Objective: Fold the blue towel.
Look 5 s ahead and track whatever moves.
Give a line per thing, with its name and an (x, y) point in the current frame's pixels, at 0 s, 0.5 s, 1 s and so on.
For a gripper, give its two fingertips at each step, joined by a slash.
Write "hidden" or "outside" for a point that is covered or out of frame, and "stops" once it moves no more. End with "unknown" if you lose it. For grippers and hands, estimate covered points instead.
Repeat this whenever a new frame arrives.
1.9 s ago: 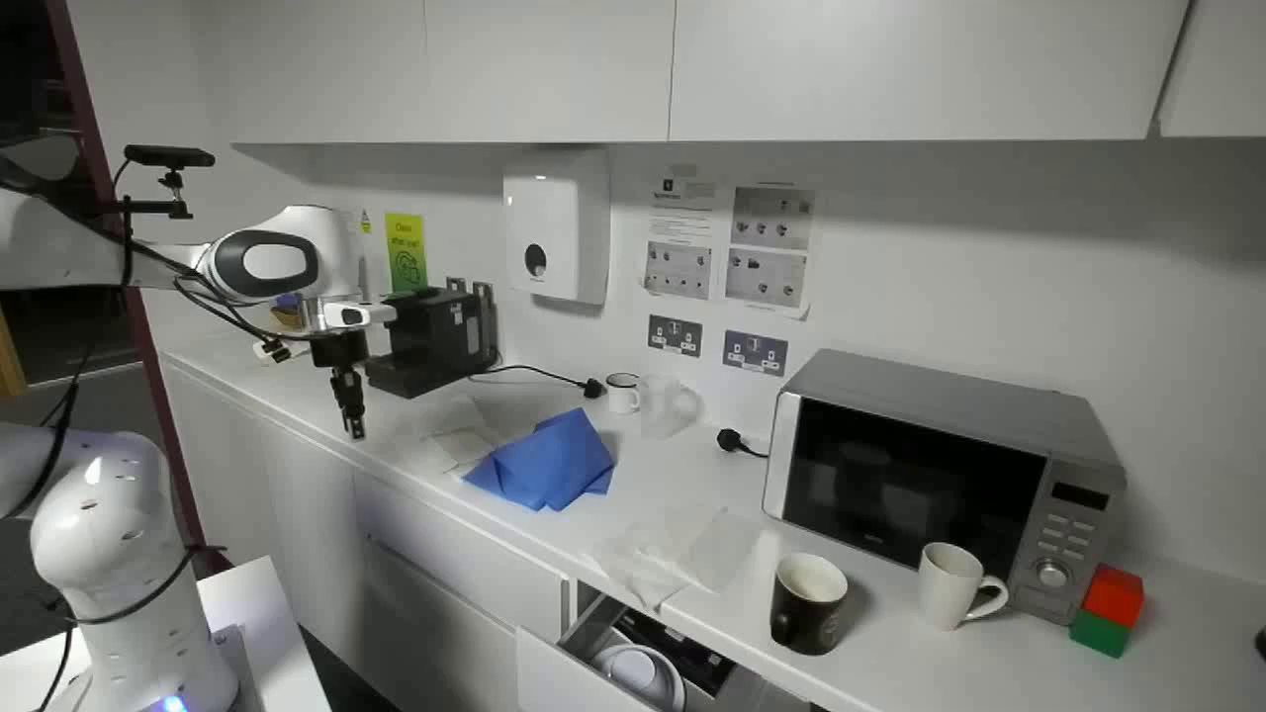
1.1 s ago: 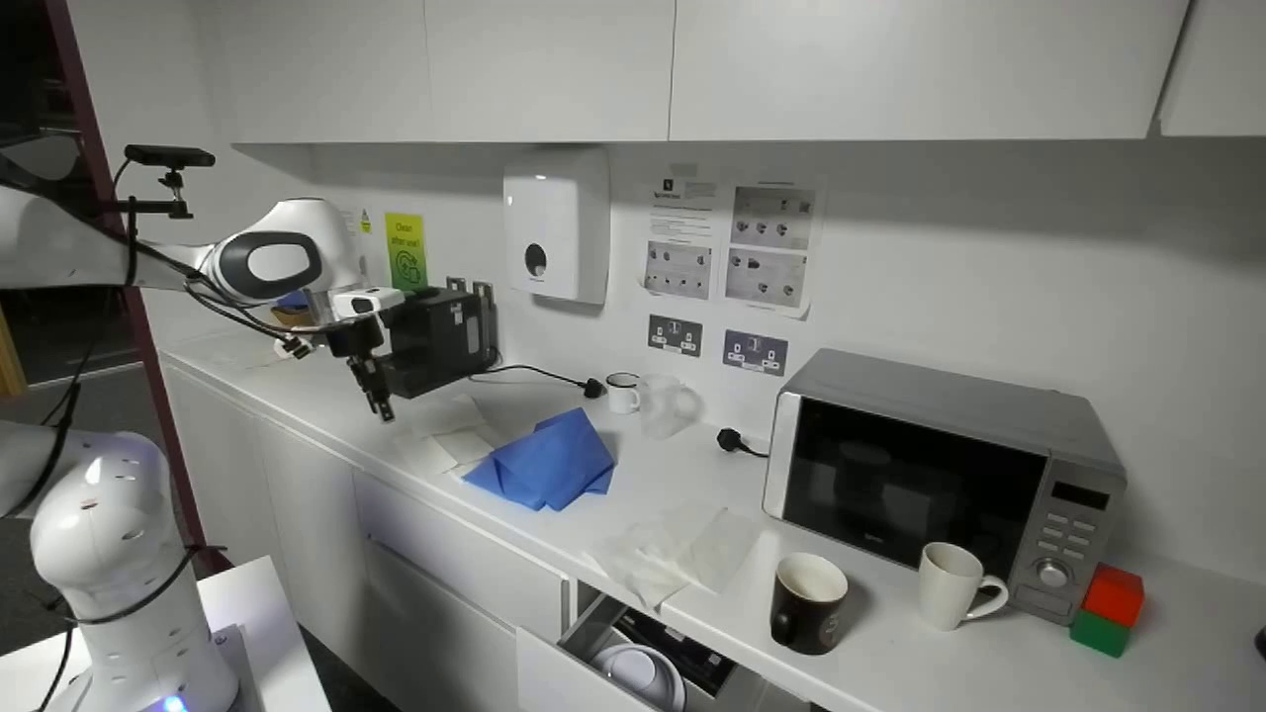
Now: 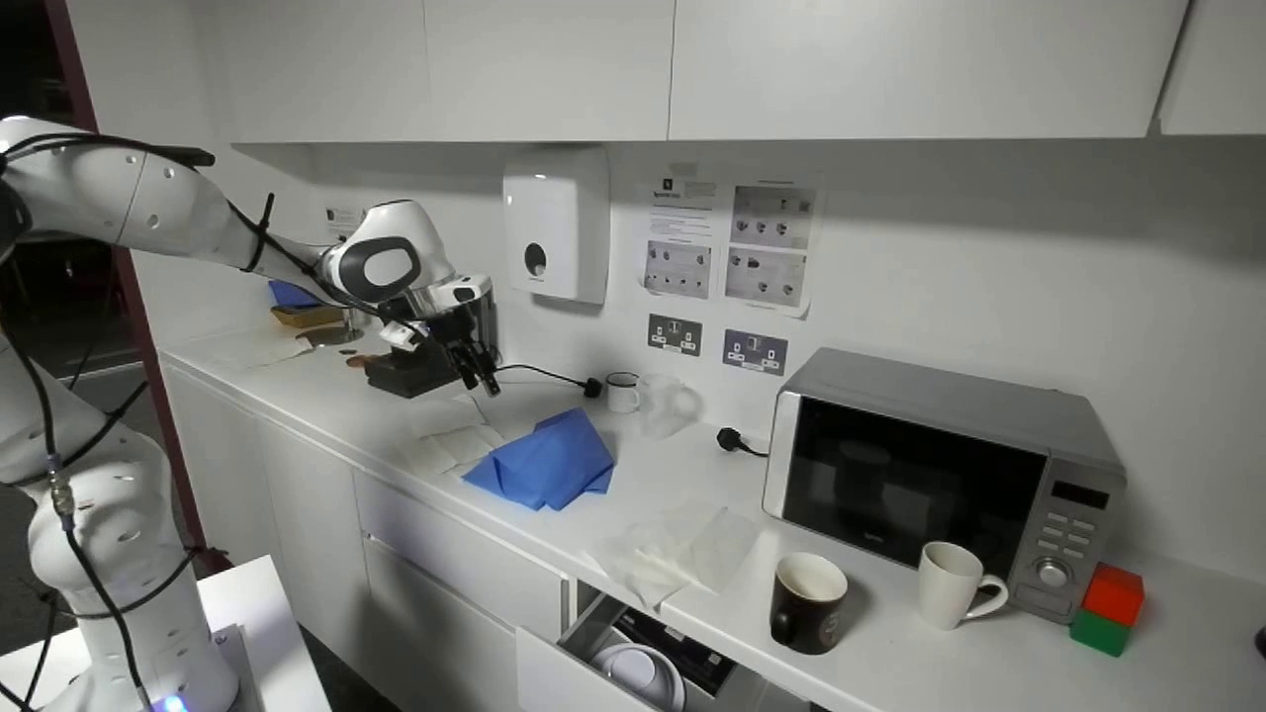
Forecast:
gripper: (497, 395)/(476, 388) (523, 410)/(499, 400) (533, 431)/(508, 420) (539, 432)/(514, 421) (549, 432)/(522, 422) (551, 434)/(523, 421) (552, 445)/(525, 430) (555, 451)/(529, 436) (552, 452)/(538, 444) (546, 449)/(546, 448) (555, 438)/(555, 438)

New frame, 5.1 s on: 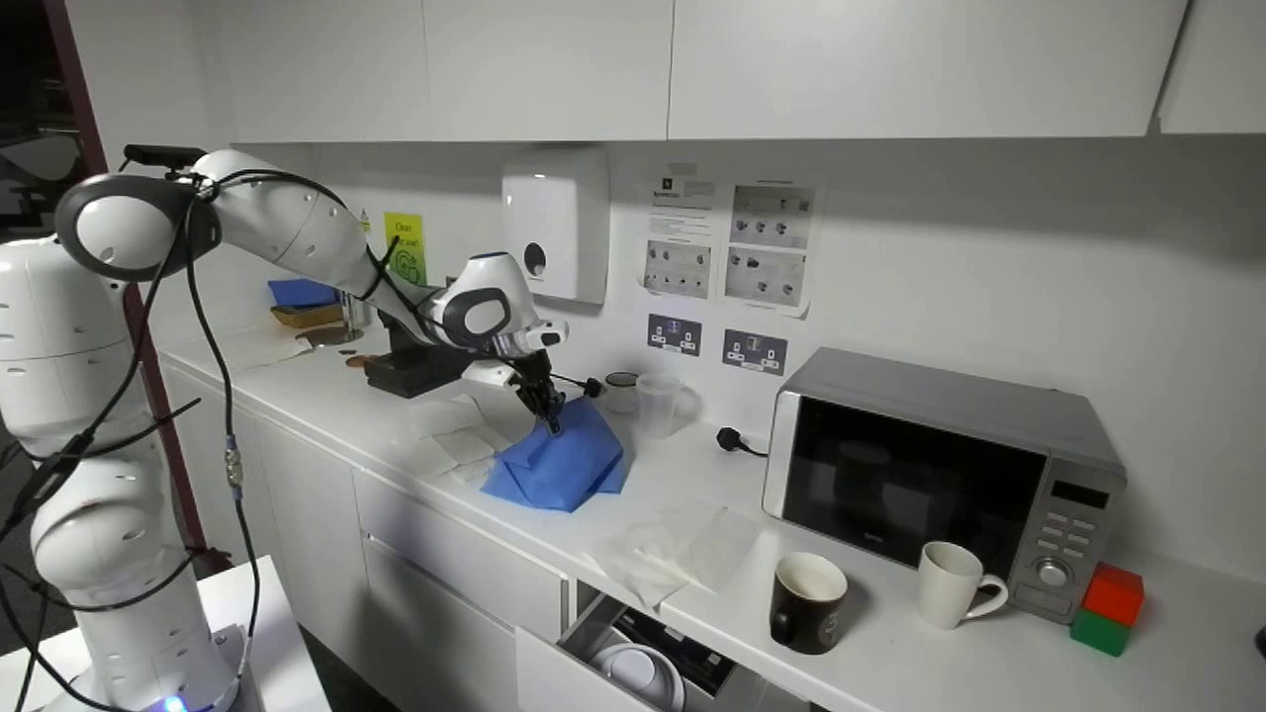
gripper: (555, 434)/(555, 434) (540, 420)/(540, 420) (536, 413)/(536, 413) (548, 408)/(548, 408) (568, 400)/(567, 400) (576, 392)/(575, 393) (584, 389)/(569, 401) (585, 391)/(563, 402) (542, 414)/(524, 408) (535, 428)/(516, 419) (548, 440)/(525, 432)

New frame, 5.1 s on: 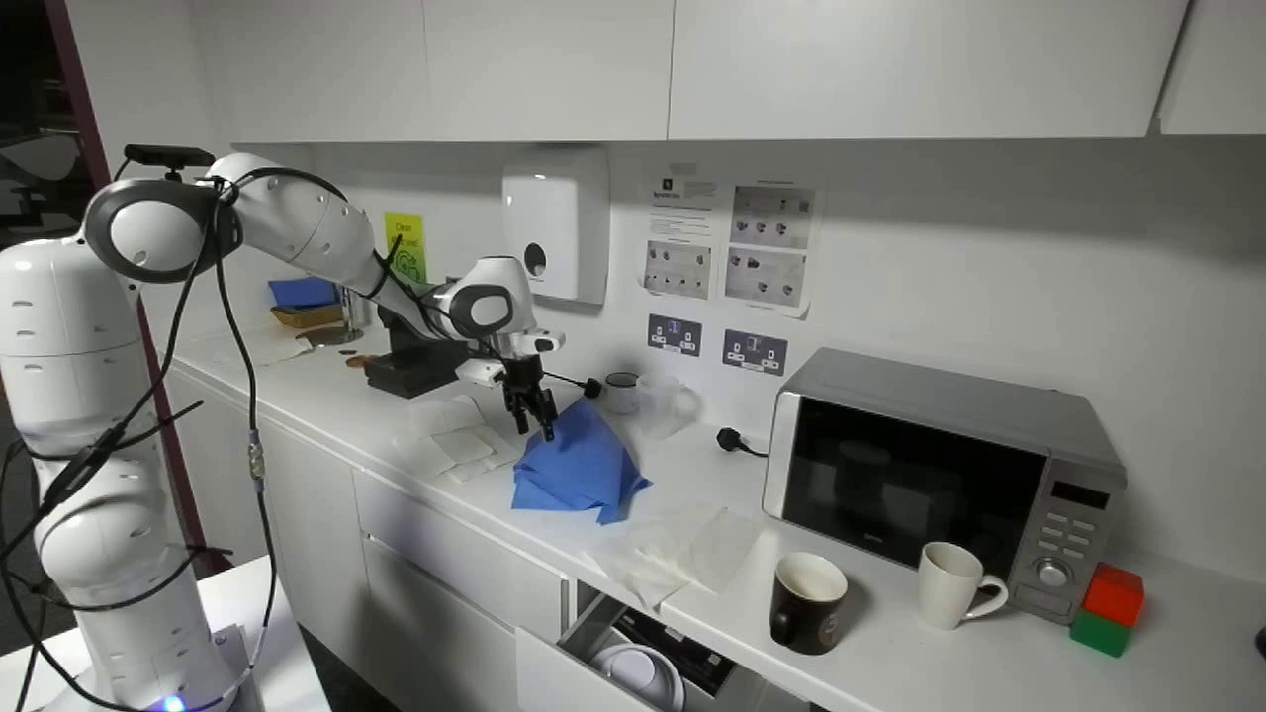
blue towel: (578, 467) (578, 467) (578, 467) (578, 469) (579, 474) (579, 480) (580, 482) (556, 467) (537, 461) (535, 470) (535, 476)
gripper: (549, 442)/(526, 433) (557, 449)/(532, 441) (553, 456)/(536, 451) (545, 456)/(544, 456) (553, 461)/(553, 461) (558, 456)/(558, 456) (559, 433)/(559, 433) (541, 379)/(541, 380) (531, 366)/(531, 366) (534, 370)/(534, 370) (530, 385)/(530, 385)

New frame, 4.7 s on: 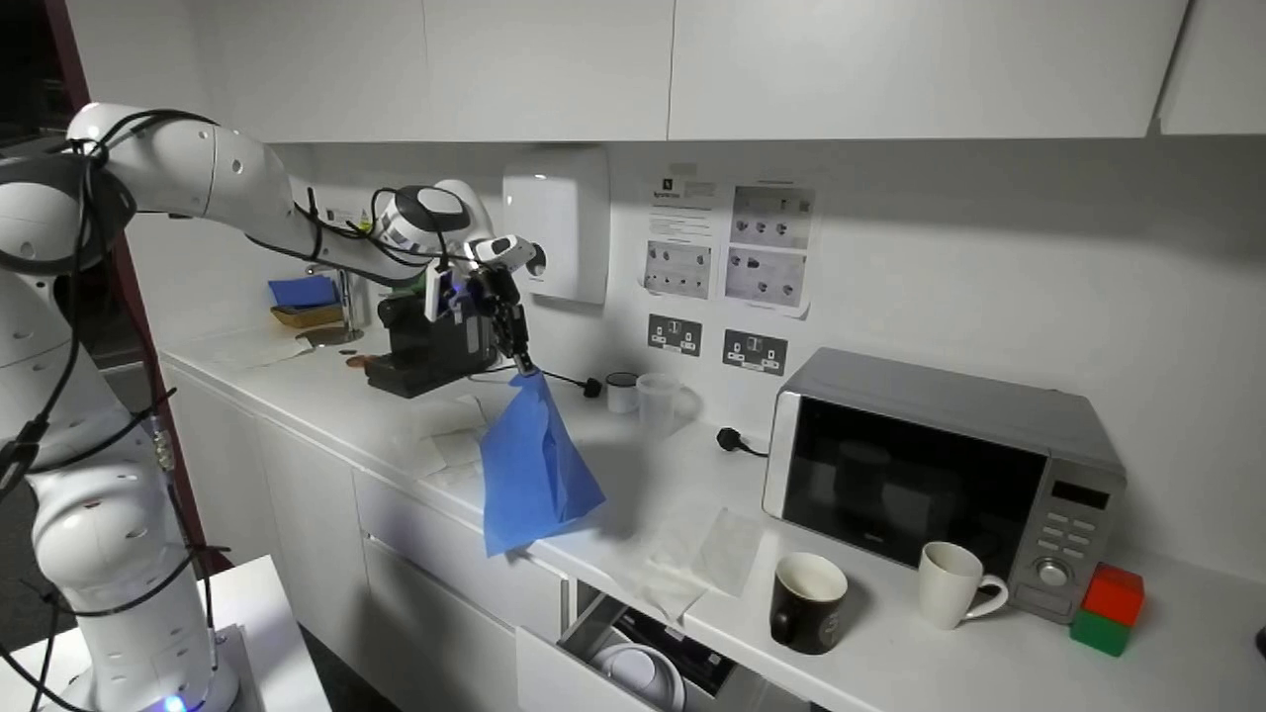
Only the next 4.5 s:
gripper: (532, 375)/(531, 375) (529, 390)/(529, 390) (528, 399)/(528, 399) (514, 402)/(514, 402) (508, 399)/(508, 398) (511, 394)/(511, 394) (516, 391)/(516, 389) (519, 393)/(523, 381) (528, 390)/(528, 377) (516, 395)/(511, 381)

